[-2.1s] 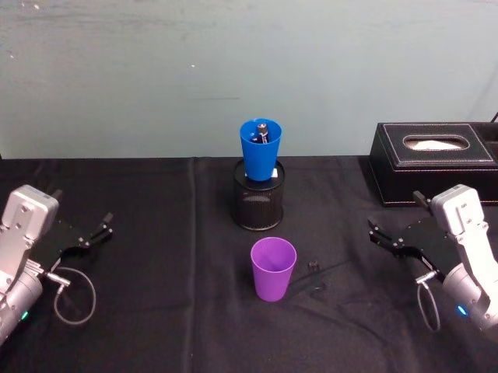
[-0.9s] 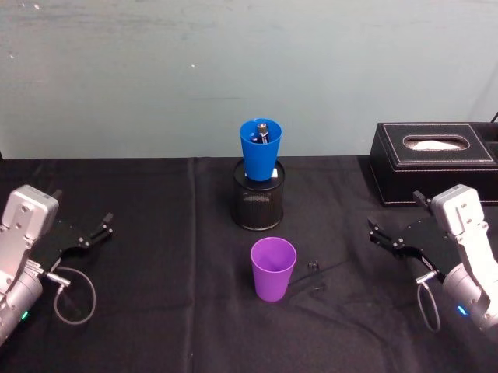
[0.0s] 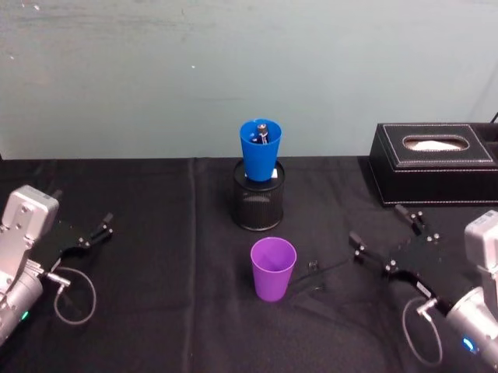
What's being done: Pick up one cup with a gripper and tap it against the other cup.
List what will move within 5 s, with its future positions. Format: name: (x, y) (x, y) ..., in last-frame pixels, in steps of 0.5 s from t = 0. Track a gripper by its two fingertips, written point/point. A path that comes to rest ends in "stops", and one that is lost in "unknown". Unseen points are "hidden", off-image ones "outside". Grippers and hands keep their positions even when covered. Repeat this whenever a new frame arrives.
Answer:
purple plastic cup: (273, 268) (273, 268) (272, 267) (269, 268) (265, 268) (264, 268) (263, 268) (264, 257) (267, 227) (267, 208) (267, 205)
robot's right gripper: (352, 236)/(395, 210) (308, 283)/(341, 248) (282, 277)/(313, 243) (263, 275)/(292, 240) (253, 276)/(282, 241) (243, 276)/(271, 241) (243, 274)/(270, 242) (246, 263)/(269, 236) (246, 223)/(268, 198) (249, 207)/(272, 181) (248, 206)/(271, 180)

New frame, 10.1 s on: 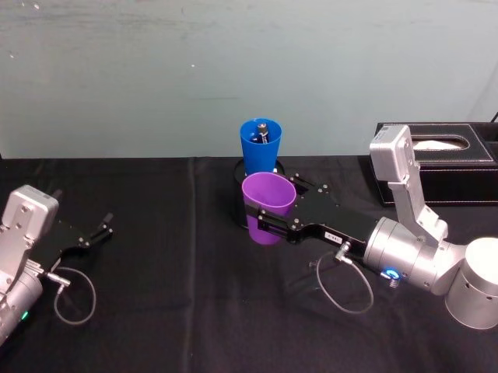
purple plastic cup: (268, 207) (268, 207) (268, 207) (267, 205) (265, 204) (259, 198) (255, 186) (259, 172) (262, 159) (263, 152) (263, 145)
robot's right gripper: (249, 207)/(272, 181) (249, 207)/(272, 181) (249, 207)/(272, 181) (249, 207)/(272, 181) (246, 203)/(270, 178) (240, 196)/(263, 174) (237, 185)/(259, 162) (240, 171)/(263, 149) (244, 155)/(267, 136) (243, 145)/(266, 126) (244, 140)/(267, 121)

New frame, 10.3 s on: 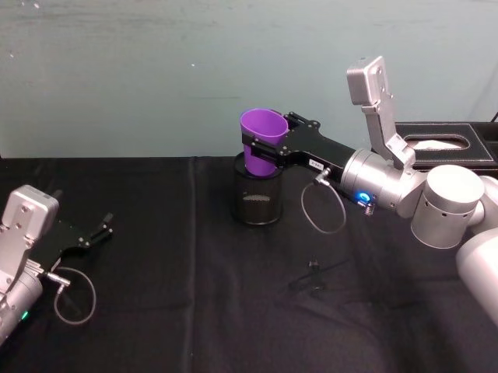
purple plastic cup: (263, 141) (263, 141) (261, 142) (268, 182) (275, 223) (277, 254) (278, 263) (279, 268) stops
blue plastic cup: (261, 138) (261, 138) (259, 140) (260, 144) (261, 148) stops
robot's right gripper: (245, 137)/(268, 118) (245, 137)/(268, 118) (242, 139)/(266, 120) (240, 161)/(263, 140) (254, 220)/(278, 198) (260, 256)/(284, 233) (259, 264)/(284, 240) (256, 268)/(288, 237) (257, 249)/(291, 217) (304, 209)/(348, 189) (338, 222)/(386, 210)

